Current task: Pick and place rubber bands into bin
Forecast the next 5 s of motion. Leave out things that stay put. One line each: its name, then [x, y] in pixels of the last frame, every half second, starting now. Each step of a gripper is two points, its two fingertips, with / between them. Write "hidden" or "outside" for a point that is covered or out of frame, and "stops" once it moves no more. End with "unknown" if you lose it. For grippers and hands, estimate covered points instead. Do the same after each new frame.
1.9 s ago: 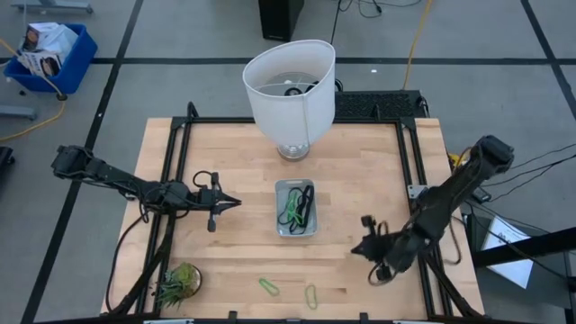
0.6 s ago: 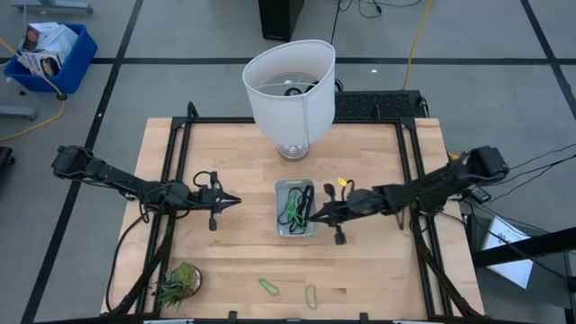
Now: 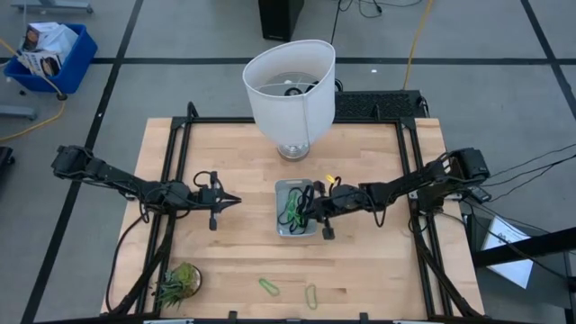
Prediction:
green rubber band: [269, 287] [269, 287] [269, 287] [269, 287] [269, 287] [269, 287] hidden hidden hidden hidden [259, 212]
robot's left gripper: [241, 200]/[241, 202] [241, 200]/[241, 202] [241, 200]/[241, 202] [240, 213]/[240, 214] [258, 244]/[258, 244] [261, 278]/[257, 288] [267, 274]/[260, 292] [263, 283]/[261, 288] [259, 272]/[259, 272] [246, 219]/[246, 219] [262, 206]/[262, 206]
robot's right gripper: [299, 216]/[299, 216] [297, 218]/[296, 205] [317, 200]/[317, 200] [339, 195]/[339, 195] stops

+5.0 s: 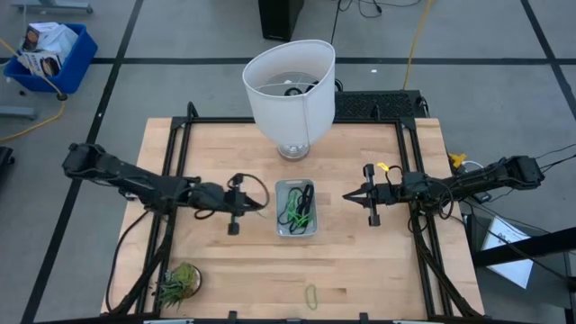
green rubber band: [259, 212] [274, 211] [290, 211] stops
robot's left gripper: [262, 206]/[262, 206] [285, 200]/[285, 201] [291, 195]/[289, 208] [275, 193]/[275, 194] [244, 198]/[244, 198] [238, 200]/[238, 200] stops
robot's right gripper: [342, 196]/[342, 196] [342, 197]/[342, 196] [342, 197]/[342, 197] [342, 198]/[342, 198] [342, 197]/[342, 197] [341, 194]/[341, 194] [339, 209]/[339, 209] [316, 259]/[316, 259] [315, 293]/[310, 284] [311, 293]/[306, 281] [309, 292]/[308, 289]

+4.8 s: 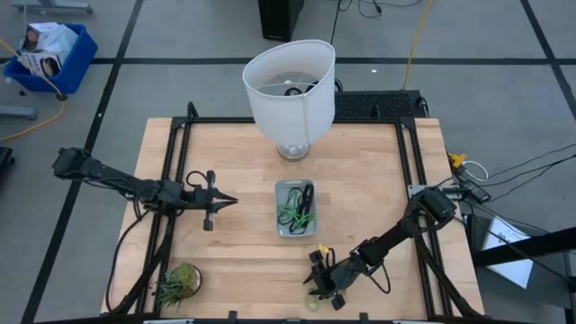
green rubber band: [311, 299] [304, 268] [297, 236] [292, 212] [297, 214] [300, 215] stops
robot's left gripper: [238, 200]/[238, 202] [238, 200]/[238, 201] [238, 200]/[238, 201] [238, 200]/[238, 202] [238, 200]/[238, 202] [238, 198]/[238, 200] [237, 194]/[237, 195] [233, 199]/[233, 199] [233, 201]/[233, 201] [229, 190]/[229, 190] [228, 190]/[228, 191]
robot's right gripper: [310, 294]/[306, 284] [309, 289]/[309, 289] [299, 215]/[299, 215] [288, 203]/[288, 203] [297, 213]/[296, 206] [299, 208]/[298, 196] [307, 197]/[307, 196] [338, 197]/[338, 197] [348, 189]/[348, 189] [356, 188]/[356, 188] [357, 187]/[357, 187]

